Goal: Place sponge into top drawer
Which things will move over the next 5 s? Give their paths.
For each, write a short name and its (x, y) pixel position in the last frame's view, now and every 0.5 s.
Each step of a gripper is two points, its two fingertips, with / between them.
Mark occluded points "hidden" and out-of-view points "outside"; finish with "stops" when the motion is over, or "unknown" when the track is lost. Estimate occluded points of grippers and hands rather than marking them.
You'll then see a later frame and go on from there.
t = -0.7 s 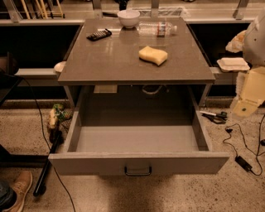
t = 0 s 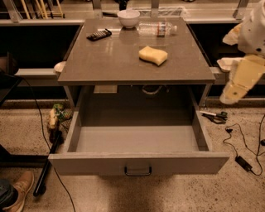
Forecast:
yellow sponge: (153, 55) (153, 55) (153, 55) (153, 55) (153, 55) (153, 55) (153, 55) (152, 56) (151, 56) (153, 56) (161, 54)
robot gripper with yellow fingers: (225, 101)/(224, 41) (203, 87)/(208, 38) (181, 72)/(193, 36) (178, 71)/(191, 36) (165, 68)/(183, 37) (154, 65)/(174, 38) (148, 63)/(169, 39) (147, 63)/(162, 44) (146, 63)/(155, 49) (148, 62)/(152, 52) (156, 60)/(160, 50)

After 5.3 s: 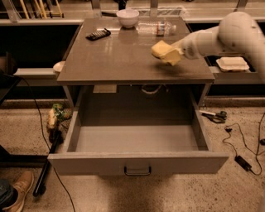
yellow sponge: (166, 53) (167, 58) (166, 60) (163, 66) (161, 78) (158, 91) (155, 105) (152, 105) (148, 106) stops
robot gripper with yellow fingers: (161, 58)/(165, 48) (163, 64)/(166, 53) (162, 66)/(166, 55) (159, 73)/(163, 60) (157, 86)/(160, 72) (154, 100)/(157, 85) (151, 113)/(154, 99) (147, 112)/(152, 100) (142, 111)/(149, 101) (142, 111)/(150, 102) (142, 111)/(152, 101)

